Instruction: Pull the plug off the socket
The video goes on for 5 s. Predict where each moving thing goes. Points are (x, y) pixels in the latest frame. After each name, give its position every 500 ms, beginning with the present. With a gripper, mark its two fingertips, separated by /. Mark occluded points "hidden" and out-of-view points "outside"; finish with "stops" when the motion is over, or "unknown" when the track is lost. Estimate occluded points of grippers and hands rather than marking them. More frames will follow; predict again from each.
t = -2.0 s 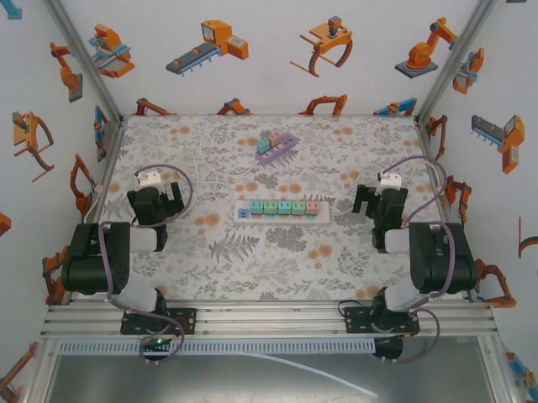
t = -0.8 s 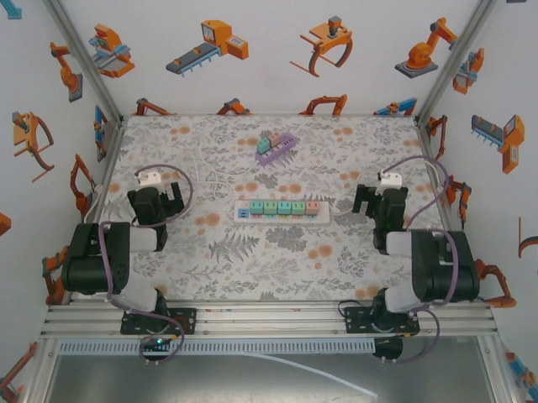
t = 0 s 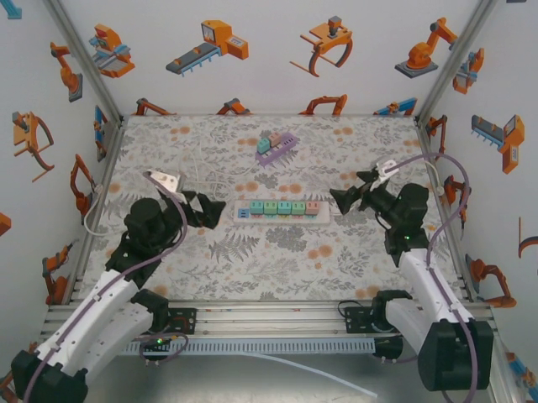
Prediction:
pink plug: (312, 207) (312, 207) (312, 207) (312, 207) (311, 207) (313, 201) (316, 192) (319, 182) (318, 202) (316, 230) (316, 243)
robot's left gripper: (193, 183)/(220, 192) (250, 225)/(262, 255) (222, 199)/(246, 216) (210, 192)/(236, 192) (221, 198)/(241, 197) (223, 198)/(242, 198) (222, 200)/(241, 198) (214, 200)/(236, 200) (241, 195)/(261, 208) (261, 219)/(274, 239) (264, 226)/(277, 247)
robot's right gripper: (336, 179)/(361, 164) (305, 211)/(313, 182) (302, 209)/(302, 194) (302, 211)/(302, 202) (301, 210)/(300, 201) (300, 209)/(300, 201) (300, 204)/(301, 195) (305, 175)/(310, 168) (323, 188)/(331, 189) (318, 222)/(324, 226) (315, 224)/(320, 228)

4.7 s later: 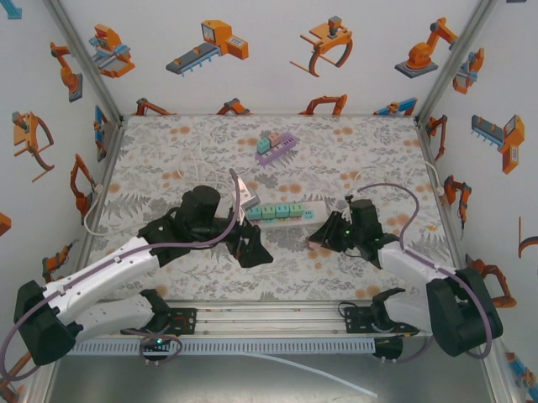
robot's left gripper: (263, 225)/(276, 246) (263, 226)/(277, 246) (255, 220)/(273, 239) (229, 203)/(256, 216) (196, 200)/(227, 201) (199, 204)/(229, 201) (213, 208)/(238, 206) (216, 208)/(240, 206) stops
robot's right gripper: (317, 225)/(322, 229) (315, 225)/(322, 230) (320, 229)/(330, 234) (326, 197)/(340, 198) (307, 194)/(316, 177) (296, 209)/(297, 190) (290, 212)/(289, 198) (287, 211)/(286, 202) (287, 209)/(286, 201) (288, 210)/(287, 201) (289, 202)/(289, 193)

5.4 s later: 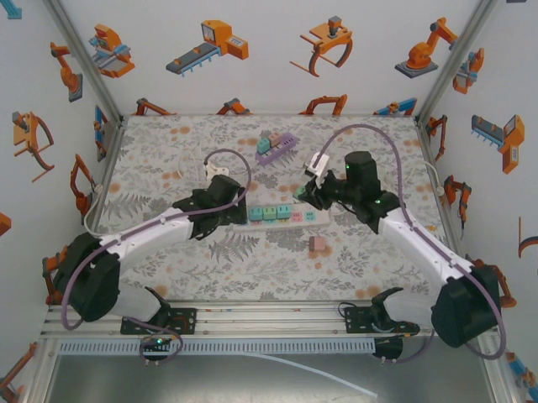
green plug: (301, 194) (313, 202) (309, 226) (299, 241) stops
robot's left gripper: (214, 202)/(241, 201) (224, 195)/(250, 208) (246, 215)/(263, 238) (250, 219)/(267, 241) (249, 217)/(267, 240) (249, 218)/(267, 240) (245, 214)/(265, 235) (220, 203)/(248, 218) (199, 203)/(230, 208) (202, 204)/(229, 206) (216, 204)/(237, 205)
robot's right gripper: (295, 187)/(300, 179) (321, 183)/(329, 183) (317, 215)/(323, 219) (302, 226)/(308, 229) (301, 225)/(310, 230) (307, 222)/(317, 228) (315, 214)/(328, 218) (292, 206)/(317, 191) (271, 207)/(280, 179) (271, 208)/(273, 184) (273, 213)/(273, 198)

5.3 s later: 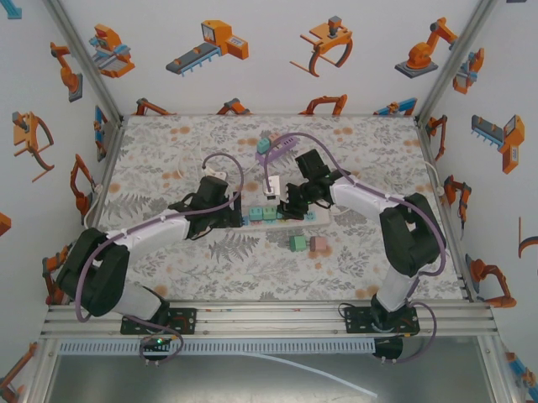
teal plug: (283, 212) (283, 211) (283, 210) (285, 206) (292, 196) (323, 211) (334, 238) (337, 240) (340, 243) stops
robot's left gripper: (220, 207)/(240, 207) (222, 209)/(242, 209) (222, 208)/(243, 209) (219, 209)/(240, 209) (228, 202)/(250, 208) (241, 207)/(259, 227) (246, 213)/(262, 236) (248, 214)/(264, 238) (248, 214)/(265, 237) (234, 206)/(258, 225) (215, 197)/(244, 209)
robot's right gripper: (274, 214)/(274, 201) (274, 212)/(274, 204) (274, 210)/(274, 202) (273, 202)/(274, 194) (289, 184)/(295, 178) (331, 195)/(337, 199) (345, 224)/(349, 230) (350, 229)/(354, 235) (348, 229)/(355, 238) (356, 225)/(365, 236) (353, 181)/(365, 184)

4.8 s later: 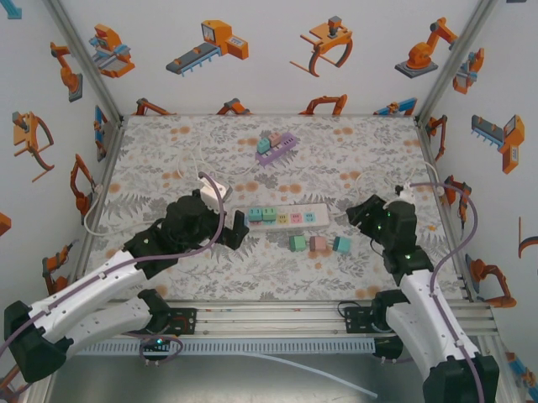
green plug: (269, 214) (269, 214) (269, 214) (269, 214) (269, 214) (270, 214) (270, 212) (270, 211) (272, 201) (275, 205) (280, 229)
robot's left gripper: (223, 201)/(250, 217) (202, 190)/(232, 195) (204, 199)/(233, 200) (209, 207)/(237, 207) (213, 208)/(239, 208) (216, 208)/(242, 207) (216, 207)/(242, 206) (216, 207)/(241, 205) (214, 208)/(241, 208) (209, 195)/(238, 198) (224, 202)/(247, 220)
robot's right gripper: (360, 199)/(371, 206) (326, 166)/(339, 159) (278, 190)/(282, 172) (263, 215)/(263, 199) (260, 216)/(260, 205) (260, 214)/(259, 205) (260, 212)/(260, 204) (259, 208)/(260, 199) (259, 194)/(261, 185) (281, 175)/(287, 172) (305, 207)/(310, 211)

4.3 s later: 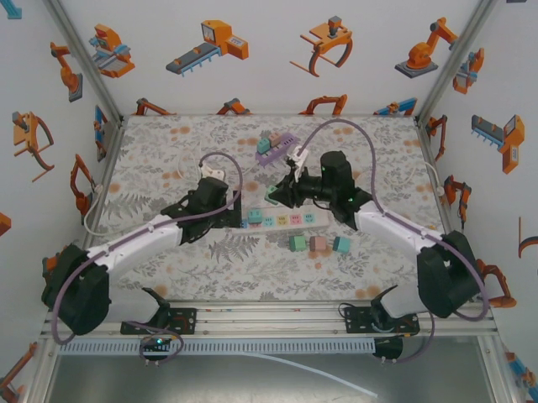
green plug: (273, 195) (278, 220) (283, 244) (281, 245) stops
robot's left gripper: (211, 203)/(239, 204) (216, 194)/(242, 207) (233, 212)/(251, 236) (236, 217)/(253, 243) (236, 216)/(253, 242) (235, 216)/(252, 241) (225, 207)/(248, 229) (204, 200)/(234, 214) (184, 194)/(216, 194) (194, 201)/(222, 195) (207, 210)/(232, 203)
robot's right gripper: (268, 184)/(272, 177) (304, 190)/(310, 192) (292, 226)/(298, 231) (281, 228)/(287, 233) (286, 226)/(294, 232) (293, 224)/(301, 230) (303, 213)/(315, 215) (290, 200)/(310, 190) (270, 201)/(282, 178) (254, 212)/(255, 188) (248, 216)/(248, 198)

